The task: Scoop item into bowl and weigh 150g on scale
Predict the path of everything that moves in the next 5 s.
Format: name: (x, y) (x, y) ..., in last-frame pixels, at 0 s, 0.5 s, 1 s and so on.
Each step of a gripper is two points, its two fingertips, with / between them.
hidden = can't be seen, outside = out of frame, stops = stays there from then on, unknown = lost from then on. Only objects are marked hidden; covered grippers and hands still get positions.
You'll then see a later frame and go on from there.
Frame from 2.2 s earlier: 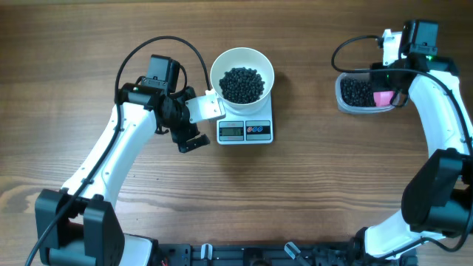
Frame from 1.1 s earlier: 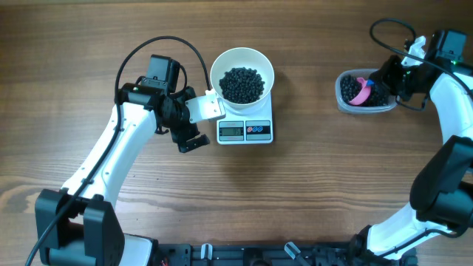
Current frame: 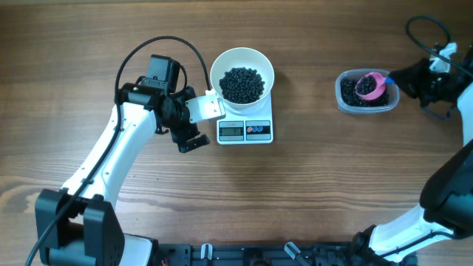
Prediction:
pink scoop with blue handle: (378, 84) (353, 61) (326, 43) (288, 41) (257, 40) (255, 39) (258, 37) (278, 43) (297, 49) (342, 72) (376, 90)
robot's right gripper: (392, 75)/(392, 76) (396, 65)/(396, 66) (329, 30)/(329, 31) (271, 39)/(272, 39) (269, 31)/(269, 31) (254, 33)/(255, 32) (253, 33)/(254, 33) (257, 35)/(257, 34) (303, 36)/(304, 36) (378, 74)/(379, 74) (379, 79)/(379, 79)

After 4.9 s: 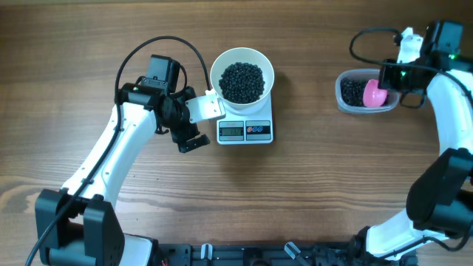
pink scoop with blue handle: (378, 91) (371, 89) (364, 87) (367, 86) (369, 79) (335, 55) (301, 46) (268, 37) (252, 48) (281, 44) (350, 61)
robot's right gripper: (381, 78)/(381, 78) (369, 73)/(369, 73) (367, 75)/(367, 75) (378, 77)/(379, 77) (384, 73)/(385, 73) (329, 34)/(330, 35) (260, 36)/(260, 36) (265, 31)/(266, 31) (251, 49)/(251, 48) (282, 33)/(282, 33) (364, 55)/(365, 55)

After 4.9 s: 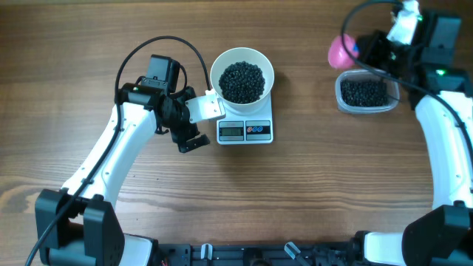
pink scoop with blue handle: (347, 51) (359, 84) (361, 91) (363, 92) (361, 90) (378, 89) (372, 59) (282, 50) (267, 48) (264, 48) (262, 46)
robot's right gripper: (360, 44)/(360, 45) (363, 78)/(364, 78) (367, 81)/(368, 81) (367, 80)/(368, 80) (360, 78)/(360, 78) (386, 78)/(386, 78) (385, 51)/(386, 51) (293, 39)/(294, 39) (271, 42)/(271, 42) (268, 44)/(269, 43) (268, 41)/(268, 41)

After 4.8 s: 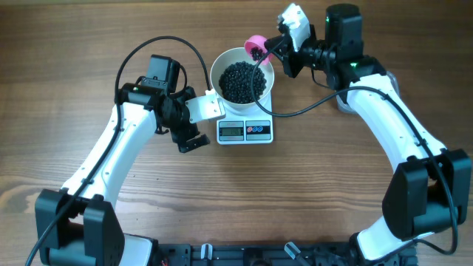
pink scoop with blue handle: (262, 48) (262, 44) (262, 44) (262, 44) (263, 47) (274, 48) (301, 43) (318, 41) (301, 42) (273, 50) (282, 48)
robot's right gripper: (266, 44)/(267, 44) (267, 40)/(268, 40) (267, 40)/(268, 40) (267, 40)/(268, 40) (267, 41)/(268, 41) (280, 41)/(280, 41) (315, 32)/(315, 32) (331, 32)/(331, 32) (316, 32)/(316, 33) (279, 41)/(280, 41) (278, 42)/(278, 41)

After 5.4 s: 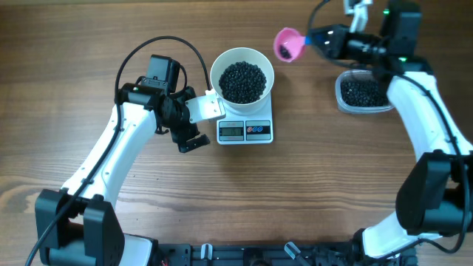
pink scoop with blue handle: (296, 44) (295, 42) (255, 56) (257, 62) (255, 64) (253, 66) (251, 69) (249, 72) (249, 72) (250, 70) (249, 61)
robot's right gripper: (310, 33)/(310, 33) (307, 31)/(307, 31) (267, 44)/(267, 43) (268, 49)/(268, 49) (266, 52)/(267, 52) (257, 55)/(257, 54) (256, 59)/(256, 59) (254, 62)/(254, 62) (252, 64)/(253, 64) (262, 59)/(262, 59) (259, 47)/(260, 47)

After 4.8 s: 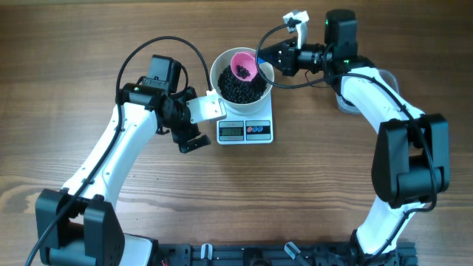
pink scoop with blue handle: (249, 64) (249, 56) (256, 52) (271, 50) (317, 57) (362, 64) (373, 84) (374, 93) stops
robot's right gripper: (260, 53)/(260, 53) (260, 46)/(260, 46) (265, 43)/(265, 42) (293, 28)/(294, 28) (361, 30)/(361, 30) (387, 57)/(386, 57) (387, 87)/(387, 88) (391, 78)/(397, 86) (405, 49)/(423, 69) (420, 63)/(444, 86) (421, 63)/(445, 87)

